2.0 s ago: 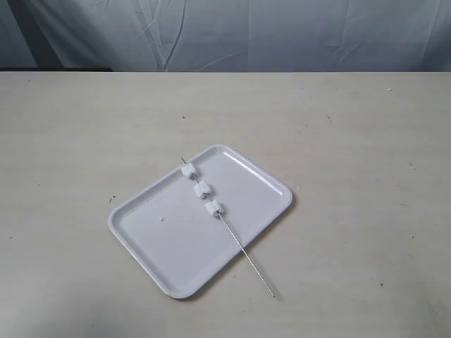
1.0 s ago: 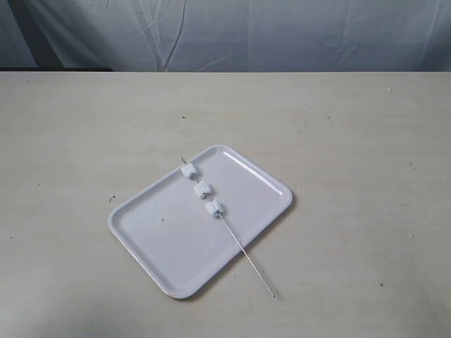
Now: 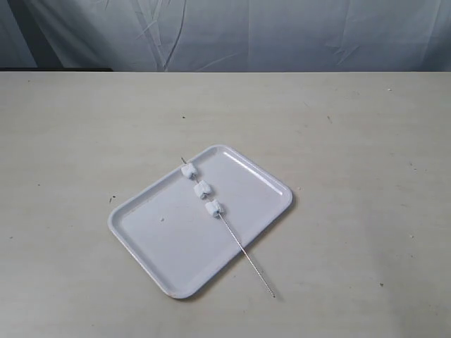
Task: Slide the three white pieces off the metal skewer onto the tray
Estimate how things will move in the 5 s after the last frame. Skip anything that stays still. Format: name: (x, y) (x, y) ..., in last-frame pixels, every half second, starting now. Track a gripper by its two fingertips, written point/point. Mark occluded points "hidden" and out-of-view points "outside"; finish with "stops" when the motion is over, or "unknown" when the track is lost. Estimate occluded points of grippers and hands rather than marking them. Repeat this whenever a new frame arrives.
robot's left gripper: outside outside outside (69, 126)/(85, 131) (122, 193)/(138, 193) (119, 188)/(137, 191) (121, 185)/(143, 189) (168, 167)/(194, 168) (169, 173)/(194, 172) stops
robot's right gripper: outside outside outside (447, 55)/outside (300, 201)/(334, 187) (313, 204)/(336, 196) (276, 261)/(299, 246) (250, 275)/(271, 258) (244, 274)/(266, 258) (233, 275)/(255, 258) (248, 288)/(270, 270)

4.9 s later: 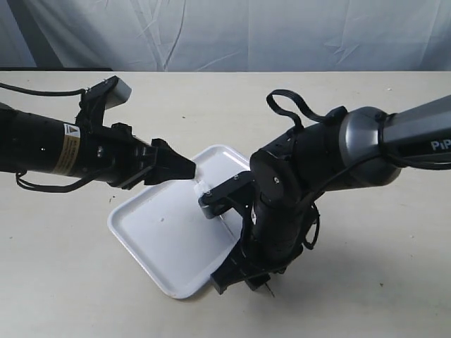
metal skewer: (228, 227) (227, 227) (232, 230) (250, 222) (248, 222) (242, 224) (237, 223) (237, 221) (254, 241) (261, 241) (262, 240)
white piece: (189, 170) (184, 173) (185, 171) (202, 146) (204, 137) (199, 134) (195, 132) (197, 128) (196, 95) (183, 166) hidden
white piece: (202, 189) (198, 191) (200, 190) (219, 172) (219, 166) (213, 164) (208, 163) (209, 160) (234, 190) (243, 192) (246, 190)
white piece: hidden (210, 209) (214, 208) (233, 197) (233, 194) (226, 194) (221, 193) (222, 191) (246, 223) (254, 225) (256, 223)
robot's left gripper: (172, 175)/(197, 173) (171, 174)/(197, 173) (170, 175)/(195, 175) (171, 157)/(193, 145) (193, 147)/(205, 135) (196, 137)/(207, 124) (193, 137)/(205, 124) (198, 132)/(201, 129) (200, 101)/(201, 99) (182, 176)/(184, 175) (189, 222)/(192, 222)
robot's right gripper: (248, 288)/(270, 271) (259, 278)/(260, 277) (260, 283)/(262, 282) (284, 288)/(285, 288) (272, 289)/(274, 289) (266, 300)/(267, 299) (261, 299)/(263, 299) (260, 298)/(262, 298) (284, 334)/(285, 333) outside outside/(286, 337)

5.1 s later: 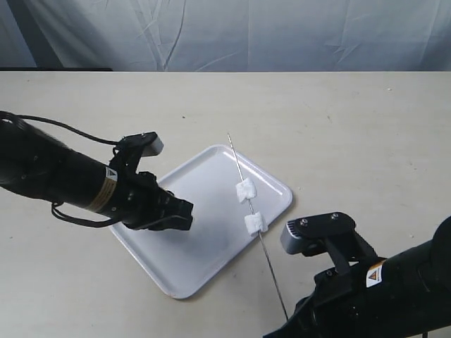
metal skewer: (262, 240) (262, 239) (248, 220) (232, 209) (232, 208) (234, 203) (235, 199) (258, 237) (259, 227) (252, 213) (244, 176)
white piece: (246, 190) (246, 189) (235, 164) (219, 141) (219, 139) (221, 136) (223, 133) (198, 95) (179, 210) (180, 225) (180, 225)
white piece: (256, 223) (256, 223) (242, 199) (224, 178) (225, 178) (227, 175) (230, 172) (254, 219) (256, 208) (249, 194) (243, 155)
robot's left gripper: (188, 226)/(193, 226) (208, 204)/(230, 201) (219, 160)/(228, 149) (216, 150)/(224, 137) (217, 144)/(221, 138) (218, 142)/(220, 140) (218, 132)/(219, 130) (196, 113)/(197, 113) (181, 217)/(185, 218) (205, 169)/(213, 163) (205, 142)/(211, 137)
robot's right gripper: outside outside/(285, 337) (257, 313)/(258, 313) (240, 301)/(241, 300) (240, 301)/(241, 300) (240, 301)/(241, 300) (247, 301)/(248, 300) outside (266, 335)/(267, 335) (255, 326)/(256, 325) (234, 276)/(235, 276)

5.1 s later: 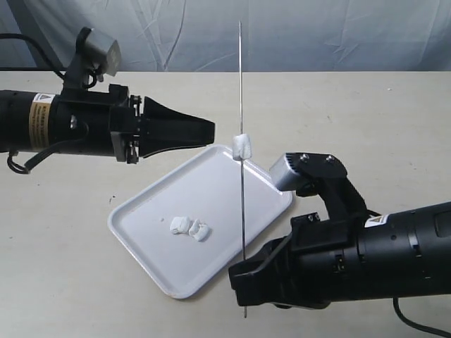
metal skewer: (242, 169) (240, 173) (230, 166) (229, 159) (233, 151) (237, 150) (241, 149) (240, 152) (236, 158) (232, 165) (232, 167)
white piece: (242, 147) (240, 147) (230, 141) (230, 136) (235, 130) (240, 129) (244, 129) (242, 132) (238, 136) (234, 140) (234, 135)
robot's left gripper: (210, 138)/(216, 134) (229, 142)/(235, 140) (229, 142)/(235, 141) (230, 135)/(236, 132) (230, 136)/(234, 133) (230, 134)/(234, 131) (233, 123)/(233, 123) (232, 132)/(233, 131) (230, 132)/(235, 130) (230, 135)/(234, 134) (232, 135)/(233, 135)
robot's right gripper: (234, 277)/(235, 276) (227, 280)/(228, 279) (214, 276)/(215, 275) (215, 274)/(216, 274) (220, 263)/(221, 263) (220, 263)/(221, 263) (218, 267)/(220, 266) (217, 269)/(218, 269) (214, 275)/(215, 274) (211, 281)/(213, 281) (212, 279)/(213, 278)

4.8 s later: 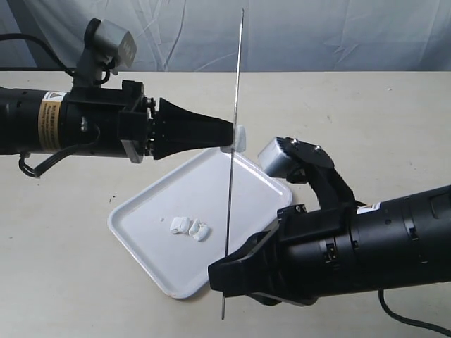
metal skewer: (232, 164) (231, 172) (221, 206) (218, 205) (222, 193) (232, 173) (256, 149) (240, 162) (225, 175) (213, 185) (207, 190)
white piece: (234, 139) (235, 129) (226, 93) (193, 131) (181, 171) (181, 212) (183, 211) (187, 211) (190, 212) stops
robot's left gripper: (231, 135)/(233, 135) (232, 129)/(233, 129) (225, 74)/(226, 74) (172, 79)/(173, 78) (191, 194)/(193, 194) (183, 210)/(187, 211) (175, 190)/(195, 194) (20, 9)/(49, 15) outside/(7, 78) outside/(18, 91) outside/(21, 94)
robot's right gripper: (211, 280)/(212, 279) (211, 281)/(212, 280) outside outside (197, 321)/(199, 320) (204, 289)/(205, 288) (226, 259)/(227, 258) (231, 244)/(232, 244) (275, 258)/(276, 257) (249, 249)/(250, 249) (237, 240)/(243, 237)

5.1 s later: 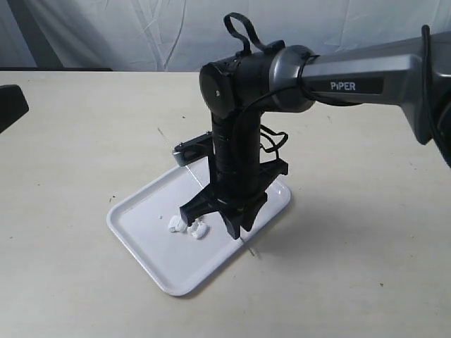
robot's left gripper: outside/(22, 94) outside/(21, 95) outside outside outside outside outside outside outside stops
robot's right gripper: (232, 238)/(244, 231) (242, 195)/(246, 192) (305, 90)/(305, 90) (385, 154)/(385, 154) outside outside outside outside stops

